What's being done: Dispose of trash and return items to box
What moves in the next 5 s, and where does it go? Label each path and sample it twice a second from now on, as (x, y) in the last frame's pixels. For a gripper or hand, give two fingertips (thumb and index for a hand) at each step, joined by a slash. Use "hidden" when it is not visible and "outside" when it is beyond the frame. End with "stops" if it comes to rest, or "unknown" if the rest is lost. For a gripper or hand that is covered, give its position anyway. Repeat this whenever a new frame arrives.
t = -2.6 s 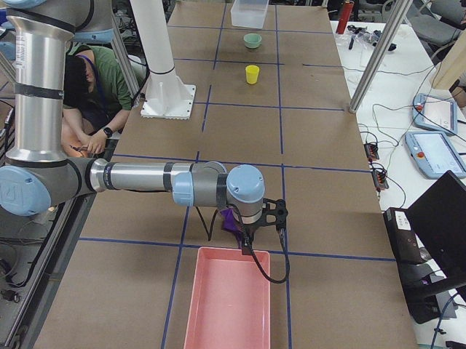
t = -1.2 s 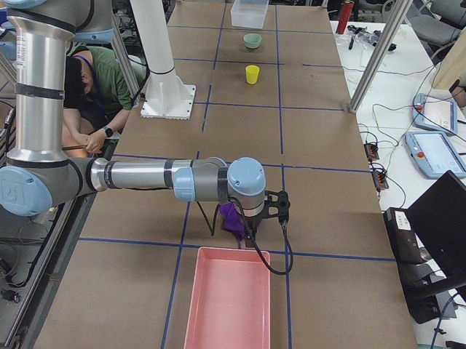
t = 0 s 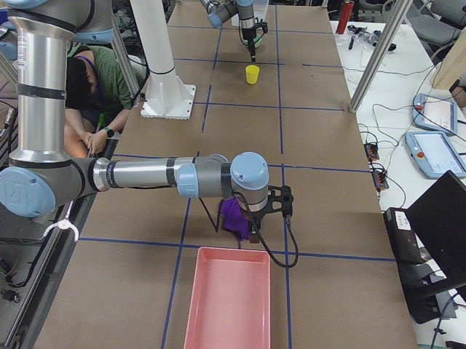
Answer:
yellow cup: (252, 74) (252, 74) (252, 74) (252, 74) (263, 54) (271, 38) (276, 27) (282, 16) (285, 8) stops
reacher tool with green handle: (79, 182) (69, 188) (69, 189) (89, 178) (77, 176) (69, 174) hidden hidden hidden hidden hidden
robot's left gripper: (252, 56)/(253, 62) (251, 62)/(252, 69) (250, 66)/(251, 71) (251, 69)/(251, 69) (258, 53)/(258, 53) (272, 29)/(273, 29) (280, 14)/(280, 14) (283, 4)/(283, 5) (284, 2)/(284, 2) stops
robot's right gripper: (256, 211)/(256, 238) (257, 209)/(258, 236) (257, 208)/(258, 234) (257, 206)/(258, 232) (257, 199)/(257, 225) (254, 190)/(254, 213) (246, 185)/(245, 205) (245, 182)/(244, 201) (243, 187)/(243, 204) (242, 191)/(241, 205) (240, 197)/(240, 203)

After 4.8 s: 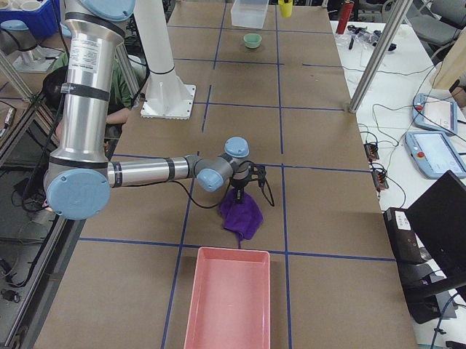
purple cloth: (241, 214) (242, 206) (244, 197) (249, 186) (252, 178) (255, 178) (258, 180) (258, 189) (258, 197) (257, 210) (253, 233)
yellow cup: (285, 7) hidden hidden hidden hidden hidden (250, 5) (249, 9) (248, 14) stops
hand on the right: outside outside outside outside (86, 130)/(85, 138) (83, 141)/(89, 149) (85, 143)/(92, 152) (84, 142)/(90, 150) (83, 140)/(87, 149) (82, 139)/(85, 147) (81, 138)/(84, 147)
robot's left gripper: (285, 1)/(285, 1) outside outside outside outside outside (249, 3)/(249, 3) (248, 9)/(248, 9) (248, 12)/(248, 13) (251, 8)/(249, 13) outside/(248, 4)
robot's right gripper: (241, 192)/(240, 205) (240, 197)/(240, 197) (243, 181)/(243, 181) (249, 170)/(249, 170) (252, 162)/(252, 163) (255, 158)/(255, 159) (258, 161)/(258, 162) (258, 167)/(258, 168) (256, 174)/(256, 175) (256, 188)/(256, 189) (253, 201)/(254, 202)

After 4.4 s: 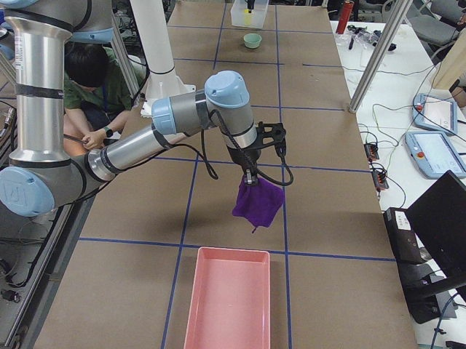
purple cloth: (258, 203) (254, 226) (250, 249) (245, 276) (238, 303) stops
pale green bowl: (252, 41) (252, 41) (252, 41) (252, 41) (252, 41) (252, 41) (251, 40) (248, 39) (245, 37) (250, 29) (260, 16)
hand on the left: (84, 140)/(86, 147) (86, 139)/(87, 146) (87, 138)/(88, 146) (88, 137)/(89, 145) (90, 137)/(90, 145) (90, 139)/(89, 146) (89, 140)/(87, 148) (86, 143)/(85, 151) (84, 145)/(83, 154) (81, 146)/(80, 154) (78, 145)/(77, 153)
hand on the right: (82, 139)/(85, 148) (81, 138)/(84, 147) (81, 137)/(83, 147) (80, 137)/(82, 146) (81, 136)/(83, 146) (83, 139)/(84, 149) (85, 142)/(86, 152) (88, 144)/(89, 153) (90, 147)/(91, 155) (88, 148)/(88, 156) (81, 148)/(81, 156)
robot's left gripper: (250, 9)/(248, 14) (251, 3)/(248, 8) outside outside (258, 8)/(256, 13) (251, 25)/(251, 29) (249, 33)/(249, 36) (250, 38)/(250, 38) (245, 35)/(245, 35) (245, 28)/(245, 28) (259, 10)/(259, 11)
robot's right gripper: (256, 184)/(256, 185) (254, 196)/(254, 197) (253, 220)/(253, 221) (247, 267)/(247, 268) (246, 279)/(246, 291) (253, 235)/(251, 264) (256, 203)/(252, 230) (257, 192)/(254, 218) (249, 191)/(249, 215) (244, 200)/(245, 224) (246, 216)/(248, 240)

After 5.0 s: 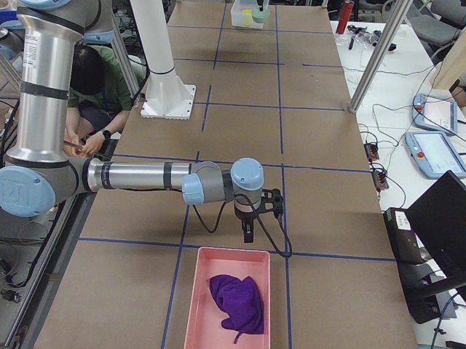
pale green bowl: (261, 15) hidden hidden hidden (251, 8) stops
reacher tool with green handle: hidden hidden hidden hidden (73, 178) (79, 180) (86, 182) (72, 194) (58, 207) (51, 216) (60, 215)
hand on the left: (78, 145)/(76, 153) (81, 143)/(79, 151) (85, 140)/(82, 148) (87, 139)/(84, 147) (85, 141)/(83, 149) (83, 139)/(83, 147) (82, 137)/(82, 145) (83, 137)/(82, 146) (85, 138)/(82, 146) stops
robot's left gripper: (260, 9)/(260, 9) outside outside outside outside outside outside outside outside stops
robot's right gripper: (246, 215)/(248, 239) (253, 213)/(254, 238) (256, 215)/(257, 240) (257, 214)/(257, 240) (257, 213)/(258, 239) (257, 213)/(258, 238) (257, 213)/(258, 238) (257, 213)/(257, 239) (255, 214)/(256, 240) stops

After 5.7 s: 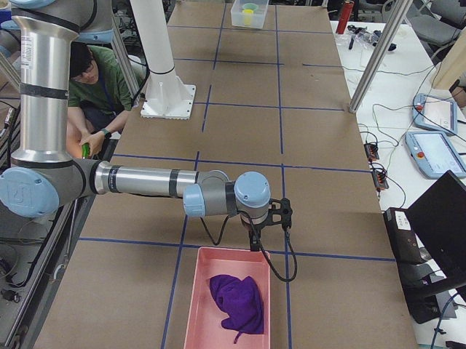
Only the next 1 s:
reacher tool with green handle: (74, 213) (60, 202) (46, 190)
robot's right gripper: (256, 219)/(256, 245) (264, 215)/(265, 241) (264, 214)/(266, 240)

